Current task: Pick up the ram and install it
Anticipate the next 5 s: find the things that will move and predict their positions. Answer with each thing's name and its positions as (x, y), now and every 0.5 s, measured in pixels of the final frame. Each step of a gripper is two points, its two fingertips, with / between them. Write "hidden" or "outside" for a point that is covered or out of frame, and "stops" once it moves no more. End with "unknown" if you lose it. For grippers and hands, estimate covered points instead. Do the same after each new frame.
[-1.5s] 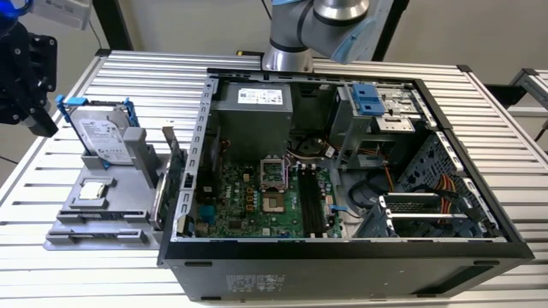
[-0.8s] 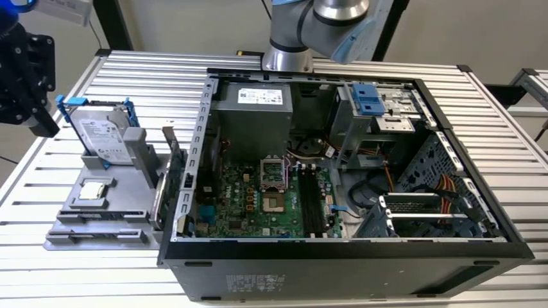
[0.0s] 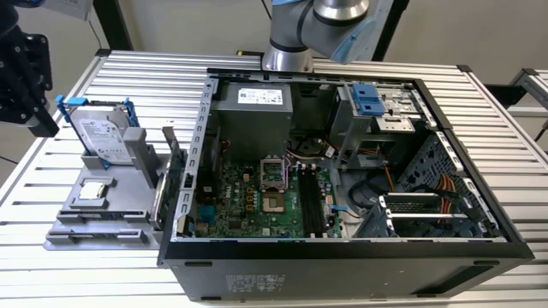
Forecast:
gripper: (48, 131)/(48, 131) (48, 131)/(48, 131) (48, 131)/(48, 131) (58, 99)/(24, 152) (58, 99)/(24, 152) (58, 99)/(25, 152) (58, 99)/(25, 152) (59, 100)/(26, 153) (60, 103)/(27, 155) (62, 106)/(29, 158) (63, 108)/(31, 160)

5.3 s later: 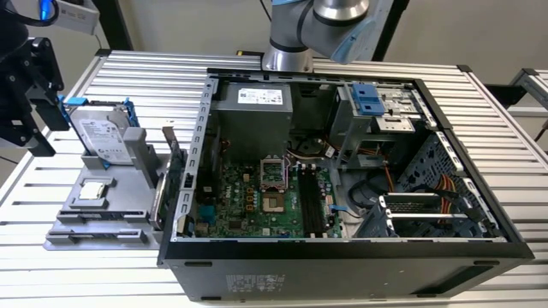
gripper: (64, 109)/(33, 162) (65, 112)/(35, 164) (67, 114)/(37, 166) (68, 116)/(39, 168) (70, 119)/(41, 171) (71, 121)/(42, 173) (71, 121)/(42, 173) (71, 122)/(43, 174) (72, 123)/(44, 175) (73, 125)/(46, 177) (74, 127)/(47, 179)

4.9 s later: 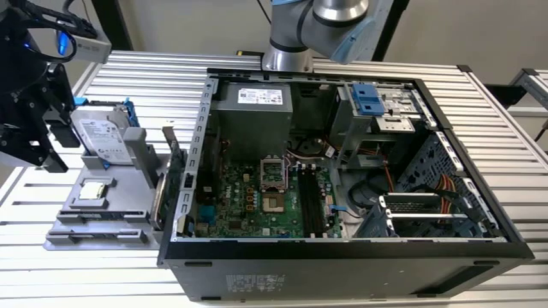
gripper: (74, 127)/(47, 178) (75, 129)/(48, 181) (76, 134)/(50, 185) (80, 137)/(55, 189) (81, 140)/(57, 191) (83, 142)/(58, 193) (83, 144)/(59, 195) (83, 145)/(59, 197) stops

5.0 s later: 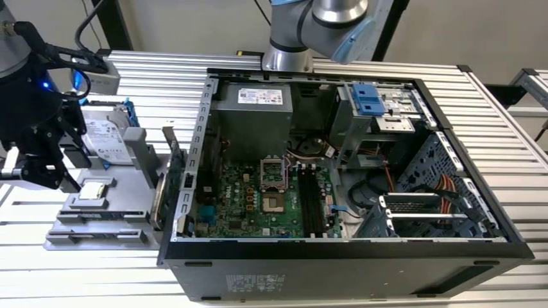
gripper: (85, 148)/(61, 199) (86, 150)/(63, 201) (87, 153)/(64, 204) (87, 156)/(64, 207) (88, 158)/(66, 210) (89, 161)/(67, 213) (90, 164)/(68, 216) (91, 167)/(70, 218) (92, 170)/(71, 221) (93, 173)/(72, 224) (94, 176)/(73, 228)

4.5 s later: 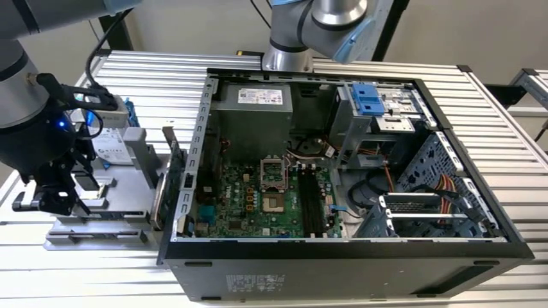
gripper: (93, 173)/(72, 224) (94, 176)/(73, 228) (94, 179)/(74, 231) (94, 185)/(74, 237) (95, 187)/(74, 239) (95, 188)/(75, 240) (95, 189)/(75, 241) stops

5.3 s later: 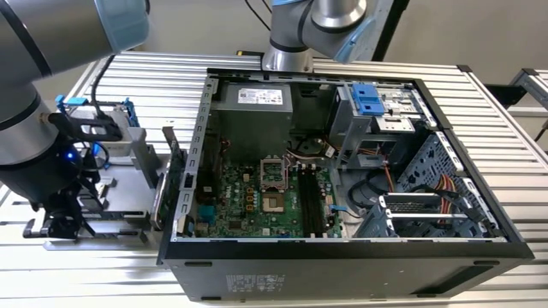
gripper: (97, 194)/(78, 246) (98, 195)/(79, 247) (99, 196)/(80, 247) (99, 197)/(80, 249) (99, 199)/(81, 250) (99, 201)/(80, 252) (100, 203)/(81, 254) stops

